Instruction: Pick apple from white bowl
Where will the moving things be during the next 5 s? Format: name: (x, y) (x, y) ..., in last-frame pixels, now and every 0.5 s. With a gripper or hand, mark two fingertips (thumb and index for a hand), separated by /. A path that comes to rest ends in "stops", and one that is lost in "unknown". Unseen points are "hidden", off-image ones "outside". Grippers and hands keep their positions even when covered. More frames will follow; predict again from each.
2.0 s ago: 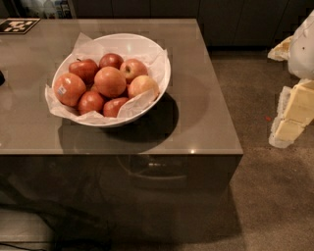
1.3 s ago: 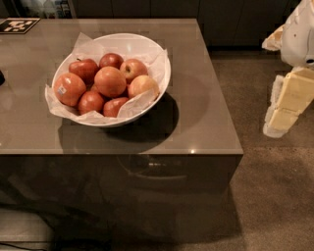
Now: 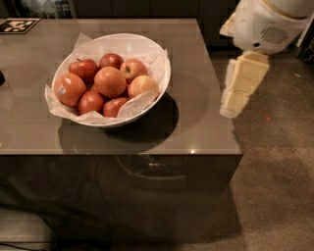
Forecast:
robot gripper: (227, 114)/(221, 32) (197, 94)/(191, 16) (177, 87)/(171, 14) (163, 87)/(156, 19) (148, 88)/(141, 25) (140, 88)/(134, 26) (123, 89)/(119, 28) (115, 93)/(115, 34) (120, 87)/(123, 31) (125, 81)/(130, 28) (117, 84)/(121, 31)

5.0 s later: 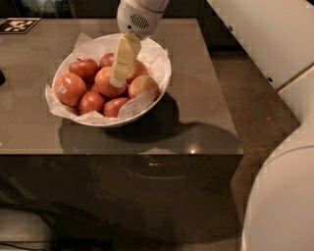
large orange-red apple: (110, 82) (110, 82) (110, 82) (110, 82) (110, 82) (109, 83) (109, 83) (109, 82) (108, 82) (106, 80) (101, 79)
robot gripper: (117, 84)/(121, 31) (105, 97)/(109, 43) (107, 98)/(114, 46) (109, 100)/(117, 49) (110, 102)/(119, 53) (102, 106)/(111, 57) (102, 105)/(111, 58) (102, 103)/(111, 62) (103, 100)/(111, 66) (102, 96)/(109, 68) (98, 94)/(104, 66)
human hand: outside outside outside outside (60, 3)/(55, 6) (51, 5)/(50, 12) (47, 13)/(45, 19) (70, 15)/(67, 21) outside outside (272, 17)/(268, 26)

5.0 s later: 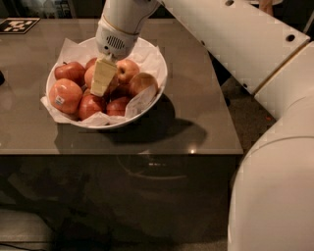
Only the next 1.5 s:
large orange-red apple: (101, 79) (102, 70) (104, 50) (104, 32)
robot gripper: (98, 94)/(104, 66) (101, 85)/(106, 58) (101, 65)/(108, 38) (101, 48)/(109, 21)
human hand: (272, 17)/(268, 26) (297, 15)/(290, 23) outside outside

